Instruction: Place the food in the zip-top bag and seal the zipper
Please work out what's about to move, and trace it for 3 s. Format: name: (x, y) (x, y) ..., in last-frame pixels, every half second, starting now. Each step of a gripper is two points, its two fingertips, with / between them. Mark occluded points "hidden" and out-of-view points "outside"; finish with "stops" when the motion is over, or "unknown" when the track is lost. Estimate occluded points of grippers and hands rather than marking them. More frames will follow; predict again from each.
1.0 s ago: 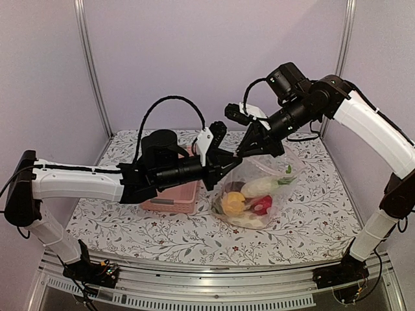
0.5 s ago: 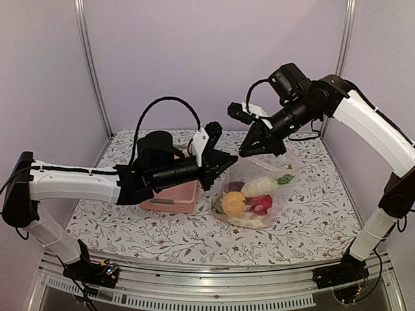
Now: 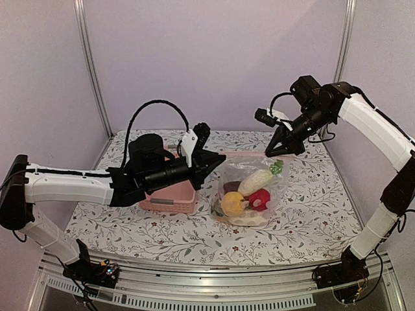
clear zip-top bag of toy food: (250, 188) (246, 187) (249, 179) (260, 146) (249, 168) (244, 182) (241, 189)
robot's left gripper: (224, 157)/(224, 157) (219, 155)/(219, 155) (221, 153)/(221, 153) (236, 114)/(236, 114) (217, 163)/(223, 171) (171, 131)/(190, 141) unknown
robot's right gripper: (269, 154)/(269, 153) (288, 157)/(288, 156) (293, 158)/(293, 157) (296, 114)/(296, 113) (293, 180)/(294, 174) (290, 148)/(299, 136) unknown

